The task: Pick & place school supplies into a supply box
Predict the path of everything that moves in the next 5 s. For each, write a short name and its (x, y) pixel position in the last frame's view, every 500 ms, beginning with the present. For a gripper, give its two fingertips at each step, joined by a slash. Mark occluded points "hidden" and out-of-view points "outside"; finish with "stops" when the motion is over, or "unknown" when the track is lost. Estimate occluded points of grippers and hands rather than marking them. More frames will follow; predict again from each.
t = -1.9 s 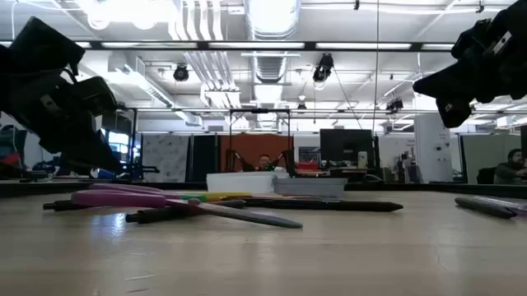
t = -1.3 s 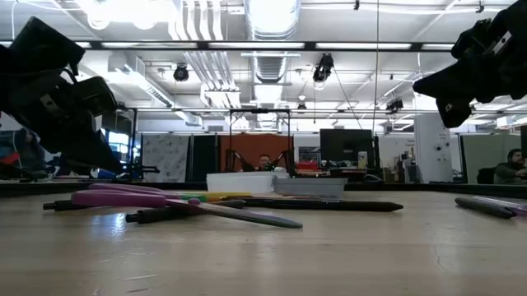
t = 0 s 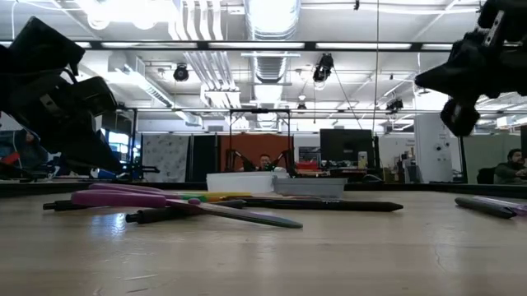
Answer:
purple pen: (506, 205) (506, 205) (506, 205) (506, 205) (506, 205) (508, 204) (506, 204) (441, 168) (330, 137) (255, 152) hidden
robot's left gripper: (118, 170)/(117, 169) (118, 170)/(117, 169) (118, 170)/(117, 169) (118, 170)/(117, 169) (118, 169)/(117, 169) (118, 169)/(117, 169) (126, 158)/(125, 157) (143, 125)/(143, 123) (161, 88)/(161, 86) (165, 80)/(164, 78) (162, 88)/(162, 87)
robot's right gripper: (416, 84)/(416, 84) (411, 138)/(411, 138) (478, 154)/(478, 154) (517, 162)/(518, 162) (516, 175)/outside (495, 202)/outside (501, 216)/(509, 216) (435, 165)/(435, 165) (308, 124)/(308, 124) (256, 153)/(257, 154) (260, 165)/(270, 170)

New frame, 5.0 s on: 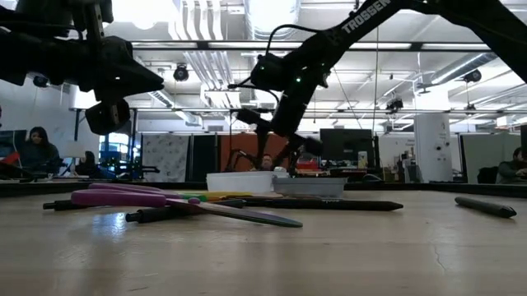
pink-handled scissors: (183, 204) (183, 204) (183, 204) (183, 204) (183, 204) (183, 204) (182, 205) (193, 205) (222, 204) (239, 166) (245, 113)
black pen: (185, 211) (185, 211) (185, 211) (185, 211) (185, 211) (185, 211) (189, 211) (197, 210) (220, 210) (237, 209) (240, 209)
robot's left gripper: (162, 88)/(162, 87) (157, 102)/(157, 101) (120, 102)/(120, 101) (64, 121)/(63, 120) (25, 153)/(23, 152) (26, 154)/(24, 153) (23, 161)/(21, 160) (24, 161)/(22, 160) (23, 164)/(21, 163) (34, 162)/(33, 161) (82, 134)/(81, 133)
robot's right gripper: (260, 165)/(270, 170) (256, 114)/(264, 117) (243, 106)/(247, 109) (166, 108)/(174, 112) (94, 150)/(109, 150) (115, 175)/(131, 174) (126, 201)/(147, 196) (120, 194)/(142, 195) (164, 220)/(176, 217) (194, 191)/(199, 190) (249, 99)/(253, 100)

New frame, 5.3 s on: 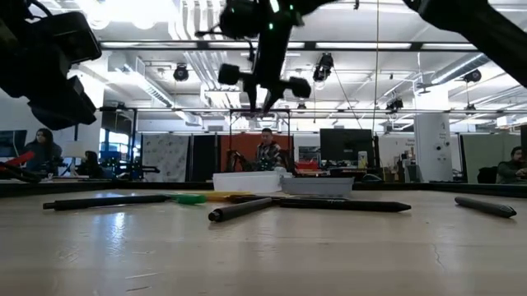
pink-handled scissors: (259, 115) (263, 152) (264, 159) (262, 161) (256, 160) hidden hidden hidden hidden hidden hidden
robot's left gripper: (91, 120)/(90, 119) (100, 132)/(100, 132) (107, 139)/(108, 139) (106, 141)/(106, 141) (106, 141)/(106, 140) (106, 140)/(106, 140) (107, 139)/(107, 139) (107, 139)/(107, 138) (108, 138)/(108, 137) (110, 134)/(111, 133) (110, 134)/(111, 133)
robot's right gripper: (256, 117)/(260, 117) (250, 154)/(253, 154) (255, 161)/(259, 161) (255, 154)/(259, 154) (252, 153)/(256, 152) (249, 162)/(257, 162) (250, 153)/(260, 153) (272, 129)/(275, 131) (389, 142)/(400, 142) (486, 185)/(513, 183) (473, 209)/(517, 211)

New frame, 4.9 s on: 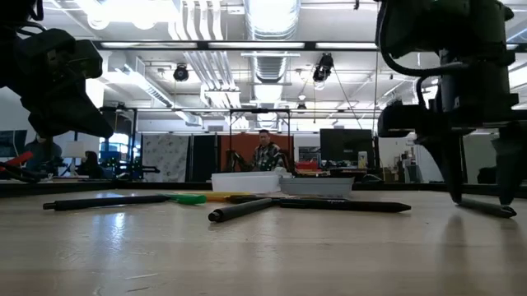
black pen: (485, 207) (492, 207) (458, 192) (293, 139) (254, 162) hidden hidden hidden hidden hidden hidden
black pen: (107, 201) (107, 201) (107, 201) (107, 201) (107, 201) (107, 201) (107, 201) (107, 201) (107, 201) (103, 201) (89, 200)
robot's left gripper: (110, 134)/(111, 133) (111, 135)/(111, 134) (111, 135)/(111, 134) (112, 132)/(112, 131) (117, 122)/(117, 122) (117, 121)/(117, 121) (114, 123)/(114, 123) (134, 121)/(134, 113) (122, 168)/(127, 163) (136, 195)/(143, 194) (148, 180)/(158, 180)
robot's right gripper: (462, 203)/(505, 205) (484, 216)/(507, 217) (447, 205)/(448, 205) (283, 127)/(283, 128) (251, 166)/(255, 168) (245, 145)/(259, 151) (269, 138)/(274, 142) (293, 122)/(298, 127) (344, 120)/(355, 122) (382, 129)/(390, 127) (419, 126)/(422, 122)

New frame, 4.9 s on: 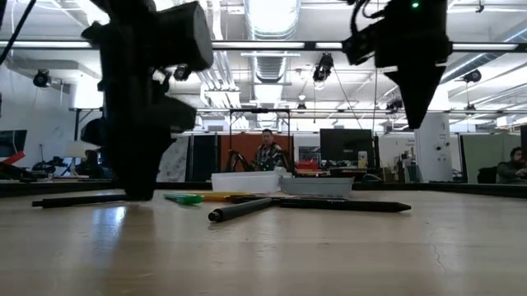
black pen: (89, 200) (89, 200) (103, 201) (122, 180) (242, 113) (272, 155) (267, 166) hidden hidden hidden hidden
green pen: (184, 198) (184, 198) (184, 198) (189, 198) (210, 199) stops
yellow pencil: (211, 195) (211, 195) (211, 195) (217, 195) (242, 195) stops
orange pencil: (257, 198) (257, 198) (257, 198) (260, 198) (270, 198) stops
robot's left gripper: (137, 197)/(147, 197) (117, 177)/(126, 181) (106, 205)/(117, 208) (121, 208)/(122, 208) (256, 101)/(257, 101) (275, 158)/(276, 157) (268, 169)/(270, 168) (260, 172)/(268, 169) (241, 144)/(249, 139) (208, 123)/(213, 112) (199, 124)/(204, 114)
robot's right gripper: (414, 127)/(417, 123) (435, 129)/(441, 129) (420, 138)/(428, 138) (402, 125)/(414, 127) (394, 113)/(404, 115) (393, 113)/(404, 115) (393, 115)/(404, 118) (375, 114)/(378, 116) (323, 155)/(323, 156) (306, 190)/(306, 189) (281, 187)/(283, 186)

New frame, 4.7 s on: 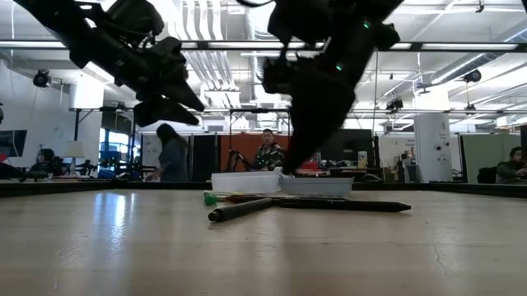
yellow pencil: (242, 195) (242, 195) (242, 195) (242, 195) (242, 195) (232, 194) (224, 194) stops
orange pencil: (270, 198) (270, 198) (270, 198) (270, 198) (275, 198) (280, 198) (267, 172) (275, 138) (260, 158) hidden hidden
robot's left gripper: (198, 123)/(203, 112) (200, 128)/(205, 118) (199, 130)/(205, 121) (199, 130)/(205, 121) (199, 130)/(205, 121) (199, 130)/(205, 121) (199, 130)/(205, 121) (199, 131)/(205, 121) (199, 131)/(205, 121) (198, 131)/(204, 121) (196, 142)/(202, 134)
robot's right gripper: (285, 173)/(286, 174) (272, 194)/(274, 194) (271, 187)/(274, 187) (275, 192)/(278, 192) (284, 205)/(286, 204) (287, 205)/(288, 205) (277, 189)/(278, 189) (286, 132)/(286, 133) (258, 163)/(259, 163) (249, 164)/(257, 169) (262, 117)/(272, 123)

